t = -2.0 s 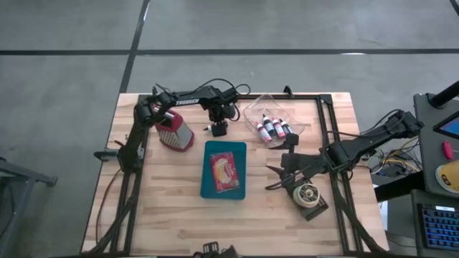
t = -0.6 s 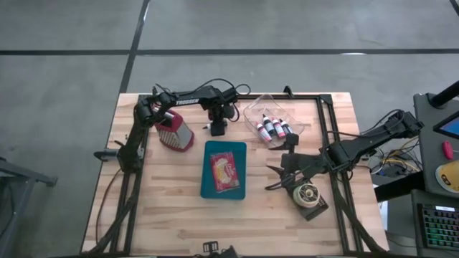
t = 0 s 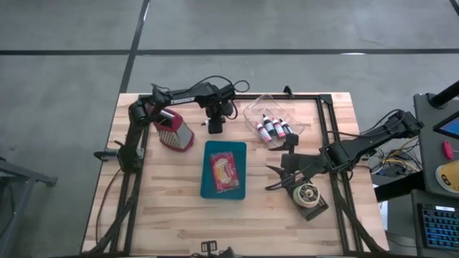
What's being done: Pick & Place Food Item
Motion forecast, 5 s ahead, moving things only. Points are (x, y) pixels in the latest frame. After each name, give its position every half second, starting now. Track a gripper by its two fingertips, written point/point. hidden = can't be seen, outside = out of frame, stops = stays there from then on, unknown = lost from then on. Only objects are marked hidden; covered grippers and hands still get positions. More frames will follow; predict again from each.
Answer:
dark food coloring bottle: (213, 122) (218, 114) (232, 112) (243, 110) (242, 110) (237, 117) (233, 127) (233, 134) stops
robot's left gripper: (216, 119)/(216, 123) (220, 110)/(221, 115) (229, 110)/(229, 115) (247, 106)/(247, 111) (248, 102)/(247, 109) (236, 114)/(235, 121) (232, 128)/(231, 135) (232, 135)/(232, 141) stops
robot's right gripper: (267, 165)/(269, 151) (267, 165)/(269, 151) (267, 165)/(269, 151) (267, 166)/(269, 151) (267, 165)/(269, 151) (261, 165)/(263, 150) (260, 156)/(260, 141) (247, 148)/(248, 132) (235, 148)/(235, 132) (234, 145)/(235, 131) (230, 145)/(230, 132)

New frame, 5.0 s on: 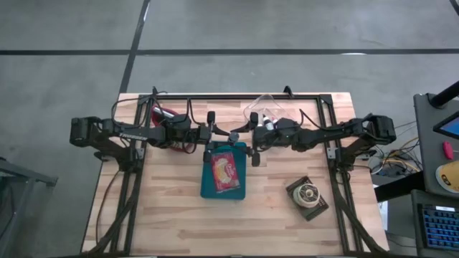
robot's left gripper: (233, 137)/(232, 143) (233, 137)/(232, 143) (233, 137)/(232, 144) (232, 138)/(232, 145) (230, 141)/(228, 150) stops
robot's right gripper: (230, 145)/(230, 132) (230, 145)/(230, 133) (230, 141)/(230, 135) (230, 141)/(230, 136) (230, 141)/(230, 137) (234, 136)/(235, 132) (250, 125)/(251, 121) (265, 123)/(266, 119) (268, 122)/(268, 118) (268, 120)/(269, 116) (271, 124)/(271, 120)

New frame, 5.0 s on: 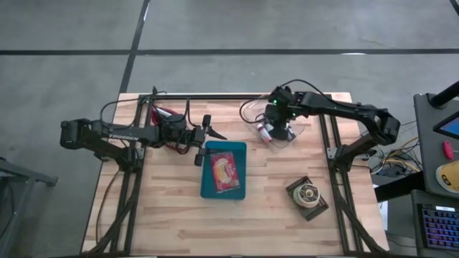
robot's left gripper: (227, 140)/(225, 151) (227, 140)/(225, 151) (227, 140)/(225, 152) (227, 140)/(225, 152) (227, 140)/(225, 152) (227, 141)/(225, 152) (218, 134)/(217, 146) (211, 131)/(210, 143) (201, 134)/(200, 146) (197, 140)/(197, 153) (197, 140)/(197, 152)
robot's right gripper: (271, 124)/(271, 120) (267, 128)/(267, 125) (265, 130)/(265, 127) (265, 131)/(265, 127) (264, 130)/(264, 127) (264, 132)/(264, 124) (255, 125)/(255, 114) (247, 123)/(246, 111) (251, 133)/(249, 120) (250, 140)/(247, 127) (249, 140)/(247, 127)

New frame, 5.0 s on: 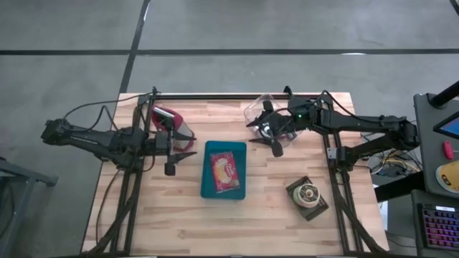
robot's left gripper: (197, 140)/(197, 152) (182, 147)/(181, 160) (184, 164)/(181, 175) (181, 179)/(176, 190) (179, 177)/(174, 188) (180, 171)/(177, 182) (183, 160)/(182, 170) (184, 143)/(186, 152) (182, 137)/(186, 146) (184, 141)/(186, 150) (187, 152)/(186, 162)
robot's right gripper: (249, 140)/(247, 127) (265, 142)/(262, 127) (281, 156)/(277, 141) (283, 168)/(280, 154) (284, 173)/(281, 159) (290, 175)/(286, 163) (287, 165)/(287, 153) (285, 148)/(287, 137) (284, 143)/(287, 132) (284, 144)/(287, 132) (285, 153)/(285, 141)

